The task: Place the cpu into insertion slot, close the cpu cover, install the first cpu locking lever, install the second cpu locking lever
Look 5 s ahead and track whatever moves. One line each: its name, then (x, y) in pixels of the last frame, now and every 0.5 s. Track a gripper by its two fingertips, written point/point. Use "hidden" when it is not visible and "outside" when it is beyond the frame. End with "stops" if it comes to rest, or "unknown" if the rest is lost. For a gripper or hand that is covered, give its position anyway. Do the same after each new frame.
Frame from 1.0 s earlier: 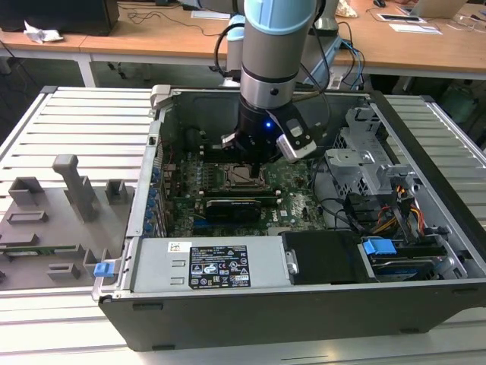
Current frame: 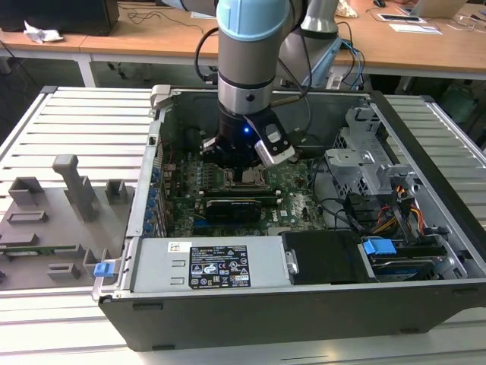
gripper: (238, 181)/(237, 181) (238, 182)/(237, 182) (237, 184)/(237, 184) (236, 186)/(236, 186) (232, 187)/(232, 187) (230, 188)/(230, 188) (229, 189)/(229, 189) (227, 189)/(227, 189) (225, 189)/(225, 189) stops

